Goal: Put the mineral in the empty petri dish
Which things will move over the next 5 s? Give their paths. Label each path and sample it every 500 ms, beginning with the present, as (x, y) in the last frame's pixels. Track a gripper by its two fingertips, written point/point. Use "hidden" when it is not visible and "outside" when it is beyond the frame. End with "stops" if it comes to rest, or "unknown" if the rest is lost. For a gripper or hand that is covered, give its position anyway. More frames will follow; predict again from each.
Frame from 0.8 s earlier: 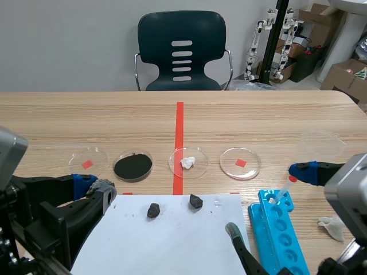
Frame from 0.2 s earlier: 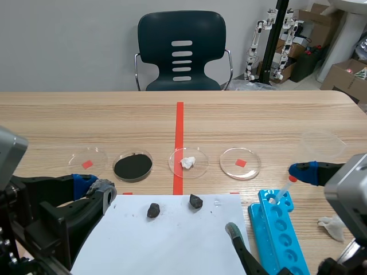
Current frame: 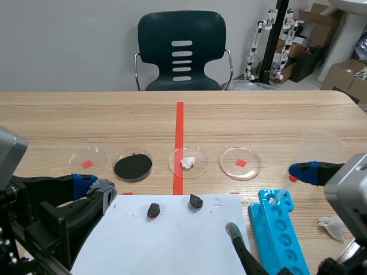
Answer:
gray mineral rock: (100, 188) (100, 190) (91, 187) (87, 167) hidden hidden hidden (84, 160) (86, 160) stops
robot's left gripper: (98, 184)/(107, 189) (97, 186)/(106, 191) (87, 184)/(95, 187) (79, 167)/(86, 168) (85, 151)/(92, 151) (84, 157)/(90, 156) (85, 158)/(92, 157) (85, 157)/(92, 156) (84, 157)/(93, 156) (71, 158)/(106, 152) (69, 154)/(106, 148)

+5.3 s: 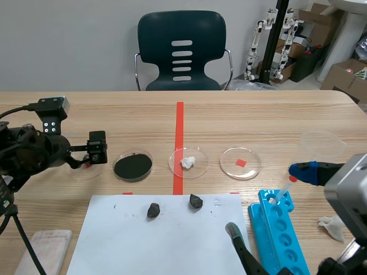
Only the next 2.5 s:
robot's left gripper: (62, 152)/(100, 147) (62, 144)/(100, 139) stops

